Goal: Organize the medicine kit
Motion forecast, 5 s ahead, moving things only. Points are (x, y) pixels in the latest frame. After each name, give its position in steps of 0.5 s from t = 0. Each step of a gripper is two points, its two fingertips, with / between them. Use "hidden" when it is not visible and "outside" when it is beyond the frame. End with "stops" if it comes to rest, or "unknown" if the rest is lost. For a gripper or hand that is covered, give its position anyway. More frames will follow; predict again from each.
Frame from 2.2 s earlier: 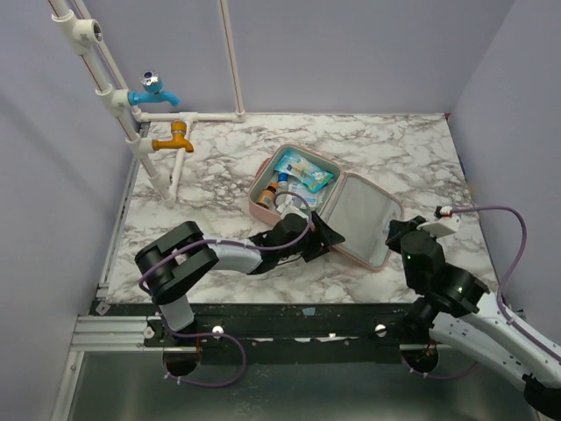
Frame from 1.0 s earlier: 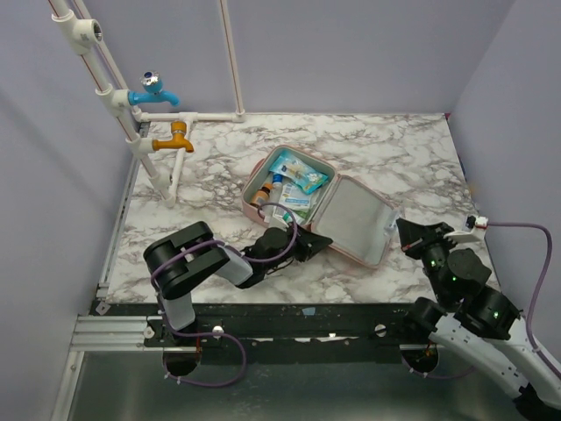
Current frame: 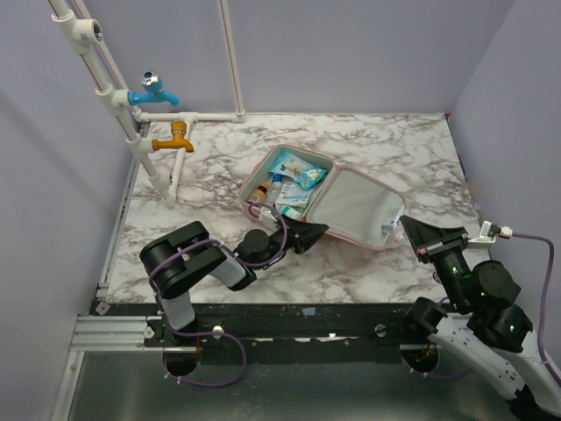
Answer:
small clear plastic packet: (393, 224) (390, 224) (396, 217) (393, 214) (391, 215) (389, 217) (388, 224) (385, 217) (381, 214) (378, 211) (371, 206)
robot's right gripper: (403, 215)/(403, 215) (401, 216)/(401, 216) (408, 210)/(408, 210) (404, 208)/(404, 208) (401, 205)/(401, 205) (412, 217)/(412, 217) (404, 234)/(404, 234) (398, 223)/(398, 223) (394, 221)/(398, 224) (394, 220)/(400, 225) (387, 219)/(387, 219)

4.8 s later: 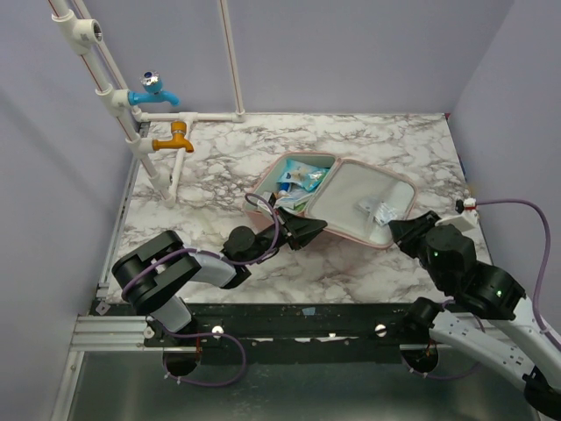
pink medicine kit case: (330, 199) (331, 200) (331, 201) (331, 201) (331, 202) (332, 202) (334, 203) (335, 202) (336, 201) (329, 197) (306, 190)
small clear plastic packet: (376, 210) (363, 201) (356, 197) (356, 198) (356, 198) (357, 199) (358, 201) (362, 203) (365, 204) (365, 202) hidden
robot's left gripper: (327, 222)/(326, 222) (328, 224)/(327, 223) (327, 224)/(327, 223) (327, 225)/(327, 224) (326, 224)/(326, 223) (326, 224)/(326, 224) (327, 229)/(327, 228) (330, 240)/(329, 233) (328, 244)/(329, 237) (318, 238)/(323, 235) (278, 247)/(285, 248)
robot's right gripper: (391, 221)/(394, 223) (377, 215)/(377, 215) (370, 210)/(373, 211) (398, 213)/(410, 222) (388, 226)/(401, 240) (388, 232)/(391, 238) (395, 228)/(395, 228) (406, 227)/(406, 227) (405, 221)/(405, 221) (389, 196)/(389, 196) (355, 164)/(355, 164)

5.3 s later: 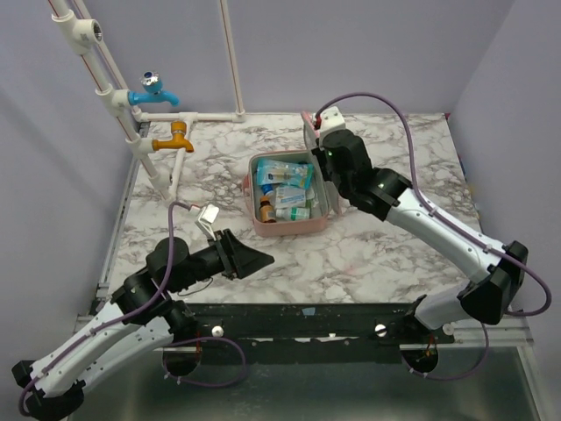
pink medicine kit case: (292, 185) (281, 188) (277, 193) (280, 194) (281, 194) (281, 194) (284, 193) (287, 205) (287, 227) stops
robot's left gripper: (265, 257)/(274, 258) (255, 264)/(263, 265) (255, 267)/(264, 268) (253, 262)/(263, 261) (243, 244)/(251, 241) (242, 225)/(242, 225) (250, 201)/(250, 201) (245, 197)/(245, 197) (255, 199)/(255, 199) (231, 185)/(231, 185) (224, 238)/(224, 238)
robot's right gripper: (325, 156)/(325, 156) (278, 176)/(278, 176) (260, 207)/(271, 201) (277, 183)/(299, 177) (327, 162)/(336, 162) (327, 176)/(327, 176) (319, 180)/(319, 180) (319, 212)/(319, 212) (308, 258)/(308, 258) (341, 233)/(341, 233) (354, 194)/(354, 194)

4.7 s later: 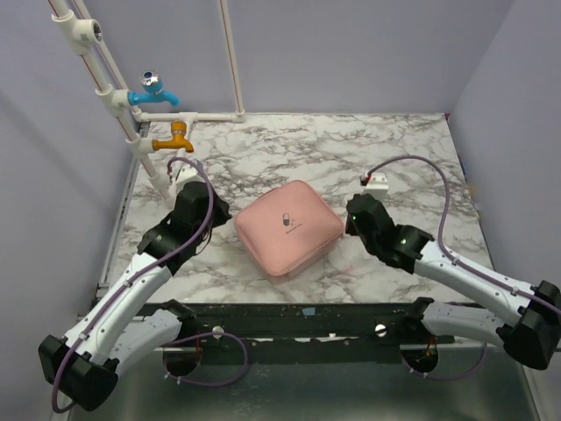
robot's left gripper: (227, 203)/(227, 203) (230, 247)/(230, 247) (246, 248)/(246, 248) (247, 218)/(247, 218) (235, 201)/(235, 201) (237, 222)/(240, 220) (241, 251)/(254, 245) (244, 252)/(256, 245) (245, 252)/(257, 245) (246, 252)/(258, 245) (248, 258)/(261, 248)
robot's right gripper: (351, 213)/(351, 213) (348, 194)/(348, 194) (337, 221)/(337, 221) (334, 242)/(334, 242) (325, 245)/(325, 245) (324, 258)/(333, 257) (305, 283)/(320, 277) (293, 273)/(310, 270) (300, 268)/(309, 267) (307, 265)/(308, 265) (309, 266)/(309, 266)

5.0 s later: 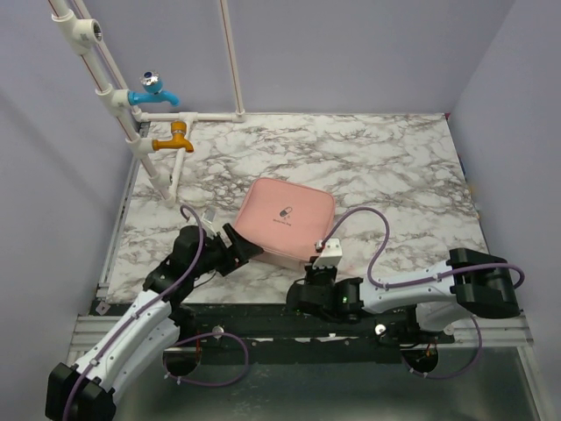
pink medicine kit case: (284, 222) (282, 227) (280, 232) (285, 233) stops
robot's left gripper: (248, 259)/(262, 249) (249, 260)/(265, 243) (249, 260)/(264, 245) (259, 253)/(259, 252) stops
robot's right gripper: (308, 266)/(308, 266) (295, 275)/(295, 275) (285, 286)/(285, 286) (285, 287)/(285, 287) (301, 287)/(301, 287) (318, 280)/(318, 280) (323, 265)/(324, 265) (308, 281)/(323, 274) (294, 296)/(310, 286) (294, 289)/(307, 283) (297, 286)/(298, 285)

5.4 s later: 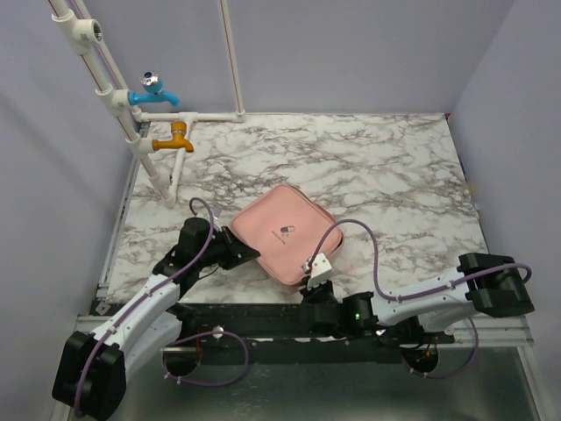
pink medicine kit case: (286, 235) (285, 234) (284, 233) (283, 230) (282, 228) (280, 231) (277, 233) (270, 234) (264, 234) (275, 239) (280, 241)
robot's left gripper: (258, 253)/(258, 253) (259, 252)/(260, 252) (260, 252)/(260, 252) (261, 252)/(261, 252) (262, 251)/(262, 250) (253, 263)/(265, 256) (254, 279)/(265, 269) (250, 290)/(262, 278) (247, 286)/(255, 276) (244, 279)/(252, 270) (245, 278)/(254, 267)
robot's right gripper: (303, 282)/(303, 282) (314, 272)/(314, 272) (332, 251)/(332, 251) (339, 234)/(339, 234) (339, 227)/(339, 227) (342, 229)/(342, 229) (330, 248)/(330, 248) (301, 266)/(301, 266) (301, 270)/(301, 270) (296, 289)/(296, 289) (285, 294)/(285, 294)

